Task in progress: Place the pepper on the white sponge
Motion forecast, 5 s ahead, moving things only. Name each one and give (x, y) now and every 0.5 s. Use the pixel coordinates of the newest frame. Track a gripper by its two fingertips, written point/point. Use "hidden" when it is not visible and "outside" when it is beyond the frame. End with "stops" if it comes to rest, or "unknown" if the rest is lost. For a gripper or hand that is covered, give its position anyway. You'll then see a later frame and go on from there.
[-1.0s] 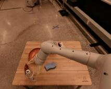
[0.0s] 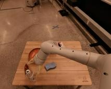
dark red pepper: (27, 69) (27, 69) (27, 69) (27, 69) (27, 69) (27, 69) (27, 69) (27, 69) (26, 69) (26, 66) (31, 64)
robot's right gripper: (37, 74)/(28, 64) (37, 74)/(28, 64) (37, 73)/(28, 63) (39, 66)/(30, 59) (36, 63)/(24, 58) (32, 62)/(20, 62) (30, 65)/(17, 67) (30, 68)/(18, 70) (29, 70)/(22, 71) (26, 66)/(25, 66) (32, 59)/(31, 59)

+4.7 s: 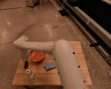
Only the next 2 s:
dark red pepper: (26, 65) (34, 63) (41, 63) (45, 65) (49, 67)
robot's right gripper: (27, 62)/(26, 62) (36, 59)/(35, 59) (43, 61)/(42, 61) (50, 65)/(47, 64) (54, 67)/(45, 63)

